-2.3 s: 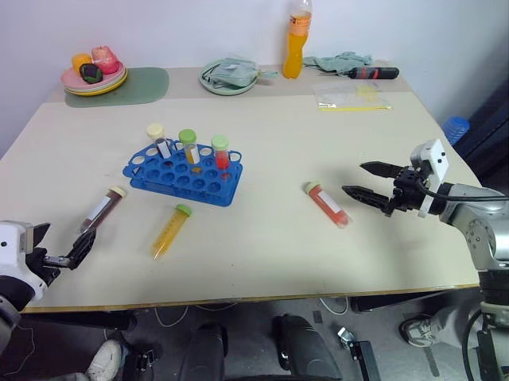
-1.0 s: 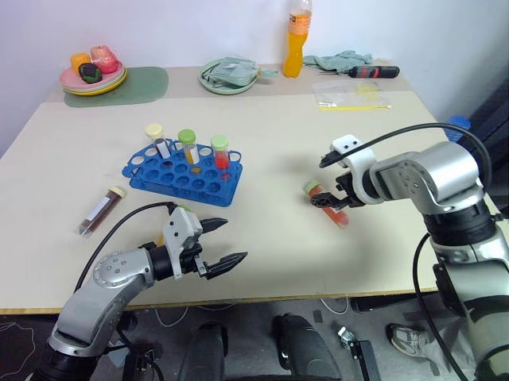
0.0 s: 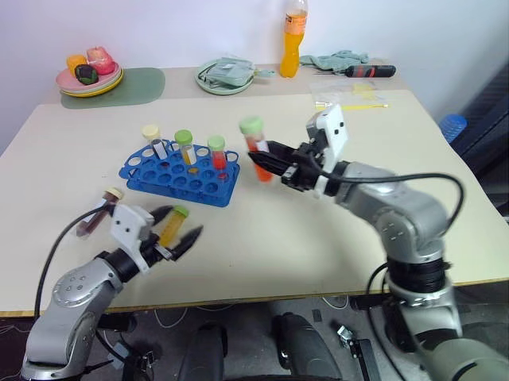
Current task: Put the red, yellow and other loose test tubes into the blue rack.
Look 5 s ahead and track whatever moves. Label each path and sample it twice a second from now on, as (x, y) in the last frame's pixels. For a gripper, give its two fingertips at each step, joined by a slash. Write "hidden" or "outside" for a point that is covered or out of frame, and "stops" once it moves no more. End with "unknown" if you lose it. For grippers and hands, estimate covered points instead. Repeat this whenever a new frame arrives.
red test tube with green cap: (258, 149) (201, 155) (198, 164) (201, 165) (204, 166) (208, 172) (209, 177) (207, 180) (209, 180) stops
yellow test tube with green cap: (169, 232) (169, 232) (169, 232) (169, 232) (169, 232) (169, 232) (168, 232) (166, 234) (160, 233) (142, 151) (167, 147)
left gripper: (173, 206)/(203, 225) (127, 199)/(163, 209) (125, 199)/(160, 207) (127, 194)/(163, 204) (129, 194)/(164, 204) (131, 197)/(166, 207) (145, 205)/(179, 214) (155, 216)/(188, 231) (155, 223)/(172, 234) (131, 144)/(152, 147) (156, 143)/(177, 143)
right gripper: (247, 153)/(264, 141) (191, 157)/(207, 146) (189, 165)/(203, 155) (192, 166)/(207, 156) (194, 167)/(210, 158) (194, 174)/(214, 159) (206, 172)/(229, 144) (222, 198)/(237, 157) (226, 223)/(235, 178) (226, 222)/(236, 177) (229, 216)/(242, 174)

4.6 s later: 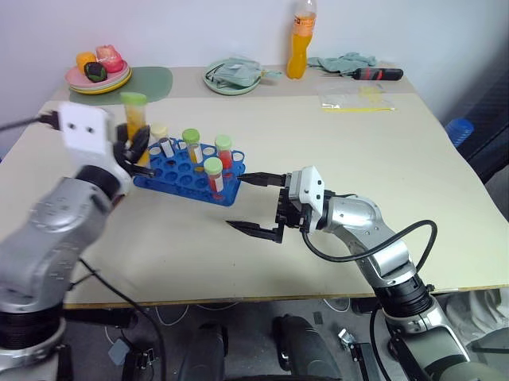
yellow test tube with green cap: (138, 131) (175, 151) (183, 154) (179, 157) (178, 161) (179, 169) (177, 172) (177, 172) (177, 172) (188, 170) (185, 171)
brown test tube with cream cap: (107, 208) (103, 211) (102, 211) (102, 211) (102, 211) (102, 211) (100, 212) (100, 212) (98, 212) (103, 144) (144, 152)
left gripper: (126, 125)/(148, 125) (164, 147)/(184, 147) (174, 149)/(193, 150) (170, 151)/(188, 152) (146, 144)/(170, 145) (109, 131)/(142, 130) (56, 128)/(101, 127) (76, 162)/(110, 172) (94, 198)/(114, 207) (94, 133)/(111, 131) (133, 140)/(151, 138)
right gripper: (226, 221)/(236, 177) (229, 214)/(243, 174) (230, 211)/(245, 172) (231, 212)/(246, 173) (231, 212)/(246, 173) (230, 213)/(246, 174) (229, 213)/(245, 173) (228, 211)/(244, 172) (227, 210)/(243, 171) (224, 213)/(242, 174) (222, 212)/(239, 173)

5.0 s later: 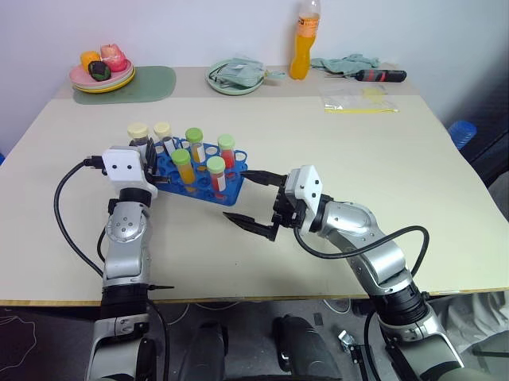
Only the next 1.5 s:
brown test tube with cream cap: (144, 152) (147, 156) (151, 161) (154, 163)
left gripper: (133, 140)/(151, 138) (106, 143)/(133, 144) (80, 146)/(116, 150) (66, 175)/(105, 183)
right gripper: (222, 212)/(239, 173) (248, 200)/(266, 163) (273, 188)/(293, 154) (312, 184)/(333, 156)

